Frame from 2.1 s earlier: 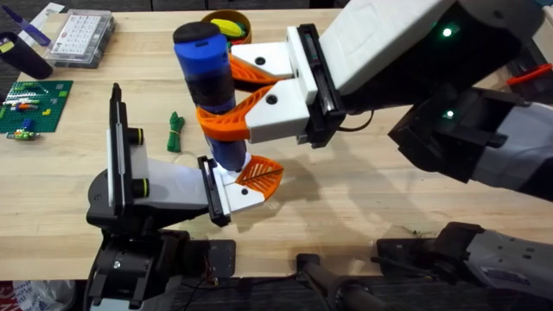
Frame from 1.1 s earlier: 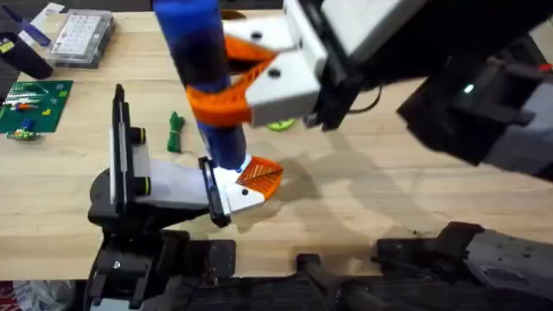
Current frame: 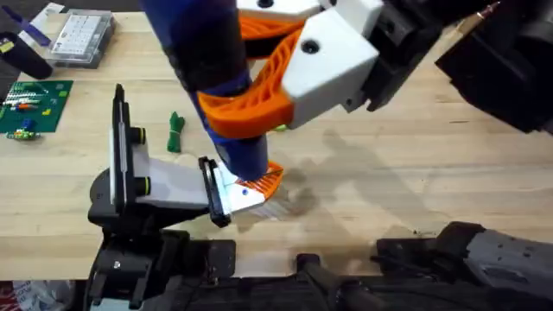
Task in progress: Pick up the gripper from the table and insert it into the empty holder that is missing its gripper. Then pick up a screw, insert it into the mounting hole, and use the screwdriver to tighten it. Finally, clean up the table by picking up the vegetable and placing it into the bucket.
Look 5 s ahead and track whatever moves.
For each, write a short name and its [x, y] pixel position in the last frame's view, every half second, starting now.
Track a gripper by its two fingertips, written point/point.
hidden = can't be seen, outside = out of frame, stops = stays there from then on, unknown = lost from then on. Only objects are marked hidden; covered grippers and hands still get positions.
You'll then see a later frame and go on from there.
blue and black electric screwdriver: [216, 78] [208, 83] [200, 88] [194, 92] [197, 94] [198, 96] [198, 99] [199, 103] [200, 104] [203, 106] [203, 110]
robot's right gripper: [184, 94]/[182, 90] [184, 92]/[182, 89] [168, 106]/[167, 103] [172, 104]/[171, 102] [175, 106]/[174, 103] [178, 108]/[176, 105] [178, 111]/[177, 108] [179, 118]/[178, 115] [180, 119]/[179, 116] [188, 122]/[187, 119] [186, 129]/[185, 126]

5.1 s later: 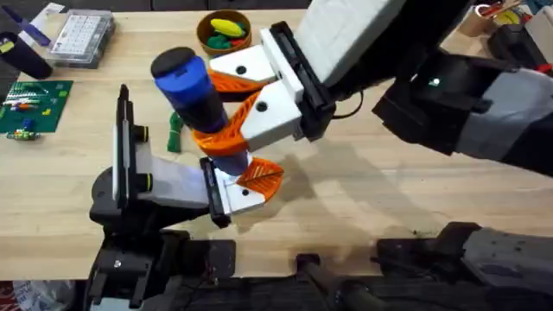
blue and black electric screwdriver: [202, 111] [205, 113] [207, 114] [209, 115] [209, 116] [208, 116] [207, 116] [206, 116] [206, 117] [210, 115] [213, 114]
robot's right gripper: [186, 129]/[185, 127] [189, 132]/[188, 129] [191, 133]/[190, 130] [194, 135]/[193, 132] [194, 135]/[193, 133] [193, 136]/[192, 133] stops

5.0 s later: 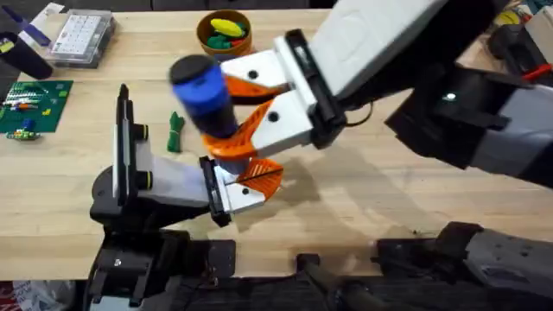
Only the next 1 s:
blue and black electric screwdriver: [213, 114] [269, 94] [175, 59]

